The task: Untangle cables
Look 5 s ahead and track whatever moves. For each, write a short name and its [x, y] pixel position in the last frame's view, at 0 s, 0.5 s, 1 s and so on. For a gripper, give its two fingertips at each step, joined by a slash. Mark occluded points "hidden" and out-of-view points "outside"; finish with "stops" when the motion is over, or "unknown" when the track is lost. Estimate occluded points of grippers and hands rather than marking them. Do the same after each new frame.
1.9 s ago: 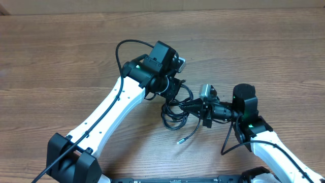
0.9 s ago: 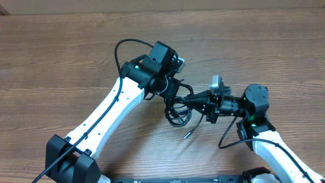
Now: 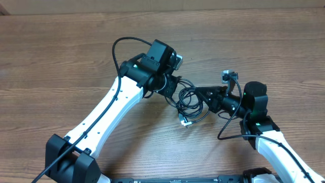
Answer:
tangled black cable bundle: [189, 101] [193, 101] [202, 98] [205, 91] [202, 81] [199, 71] [198, 65] [197, 66] [197, 66] [197, 66] [190, 68]
robot's left gripper: [170, 86]/[170, 86] [172, 87]/[172, 87] [164, 85]/[164, 85] [154, 81]/[177, 89] [173, 83]/[192, 92] [173, 77]/[188, 84] [179, 73]/[191, 82] [178, 67]/[191, 76] [184, 72]/[195, 78] [190, 73]/[190, 74] [179, 67]/[179, 67]
robot's right gripper: [199, 89]/[199, 89] [206, 91]/[206, 91] [217, 91]/[217, 91] [219, 86]/[219, 86] [212, 75]/[212, 75] [212, 65]/[212, 65] [213, 59]/[213, 59] [210, 62]/[210, 62] [210, 61]/[210, 61] [212, 60]/[212, 60] [204, 74]/[204, 74]

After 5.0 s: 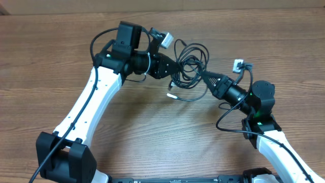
tangled black cable bundle: [189, 69] [178, 69] [175, 80] [184, 85] [189, 84] [192, 85] [194, 85] [192, 82] [190, 80] [187, 81] [182, 83]
robot's left gripper: [178, 66]/[178, 66] [166, 62]/[166, 62] [164, 79]/[164, 79] [176, 83]/[176, 83] [179, 81]/[180, 81] [184, 80]/[184, 81] [187, 83]/[187, 83] [182, 80]/[182, 80] [179, 79]/[179, 79] [175, 79]/[176, 79] [166, 80]/[166, 80]
robot's right gripper: [203, 75]/[203, 75] [196, 86]/[202, 85] [194, 88]/[203, 81] [193, 91]/[199, 83] [194, 90]/[199, 82] [196, 88]/[200, 83] [198, 86]/[198, 86] [196, 87]/[196, 87] stops

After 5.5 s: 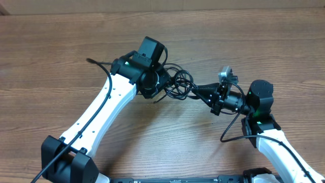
tangled black cable bundle: [178, 84] [176, 83] [178, 78] [175, 81] [176, 80] [176, 80] [173, 83] [164, 87] [162, 86] [165, 84] [175, 80]
robot's left gripper: [162, 85]/[162, 85] [160, 87]/[161, 87] [162, 83]/[162, 83] [160, 85]/[160, 85] [160, 82]/[161, 82] [163, 82]/[163, 82] [156, 88]/[156, 88] [145, 86]/[145, 86] [141, 79]/[141, 79] [149, 73]/[149, 73] [154, 67]/[154, 67]
robot's right gripper: [194, 89]/[194, 89] [194, 87]/[194, 87] [197, 77]/[197, 77] [193, 88]/[193, 88] [194, 87]/[194, 87] [192, 86]/[192, 86] [191, 91]/[191, 91] [191, 106]/[191, 106] [189, 107]/[189, 93] [188, 93]/[194, 91] [190, 90]/[193, 93]

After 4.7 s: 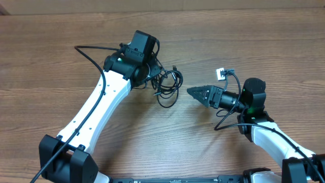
tangled black cable bundle: [167, 83] [180, 77] [187, 80] [188, 80] [187, 79] [185, 78] [183, 77] [179, 76] [171, 77] stops
robot's left gripper: [150, 72]/[150, 72] [163, 67]/[163, 67] [170, 69]/[170, 69] [172, 69]/[172, 69] [171, 69]/[171, 69] [170, 68]/[170, 68] [169, 68]/[170, 68] [156, 67]/[156, 67] [151, 67]/[151, 67] stops
robot's right gripper: [189, 91]/[194, 91] [190, 90]/[193, 94] [192, 89]/[194, 92] [194, 89]/[195, 90] [194, 90]/[194, 90] [191, 91]/[191, 91] [190, 102]/[190, 102] [190, 105]/[190, 105] [189, 101]/[190, 100] [191, 91]/[198, 96] [190, 87]/[197, 87]

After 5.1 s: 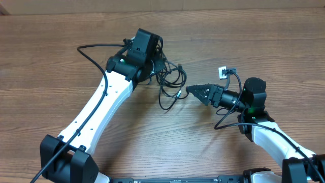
tangled black cable bundle: [170, 79] [179, 77] [186, 76] [187, 78] [181, 81] [170, 79] [166, 77] [166, 78] [172, 83] [181, 90] [181, 90]
robot's left gripper: [155, 65]/[155, 65] [168, 63]/[168, 63] [171, 64]/[171, 64] [171, 64]/[171, 64] [161, 70]/[161, 69] [146, 71]/[146, 71] [146, 68]/[146, 68] [155, 63]/[155, 63] [159, 72]/[159, 72] [178, 78]/[178, 78] [177, 78]/[177, 78]
robot's right gripper: [190, 88]/[196, 88] [191, 90]/[194, 89] [192, 90]/[194, 90] [193, 90]/[193, 90] [190, 96]/[190, 96] [190, 99]/[190, 99] [188, 104]/[191, 95] [188, 104]/[191, 95] [188, 100]/[193, 94] [189, 99]/[193, 95] [191, 97]/[192, 96]

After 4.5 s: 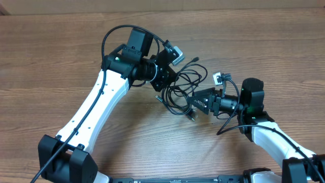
tangled black cable bundle: [181, 90] [181, 90] [181, 90] [180, 91] [179, 92] [179, 92] [178, 94] [170, 86] [176, 87] [180, 88] [180, 89]
robot's left gripper: [177, 78]/[177, 78] [177, 78]/[177, 78] [176, 77]/[176, 77] [175, 79]/[175, 79] [174, 79]/[174, 79] [173, 80]/[173, 80] [173, 79]/[173, 79] [161, 71]/[161, 71] [171, 74]/[171, 74] [175, 74]/[175, 74] [176, 74]/[176, 74]
robot's right gripper: [189, 99]/[193, 95] [191, 97]/[192, 96] [192, 97]/[192, 97] [195, 96]/[195, 96] [207, 98]/[208, 99] [193, 96]/[201, 95] [190, 96]/[197, 94] [189, 96]/[194, 92] [190, 96]/[193, 92] stops

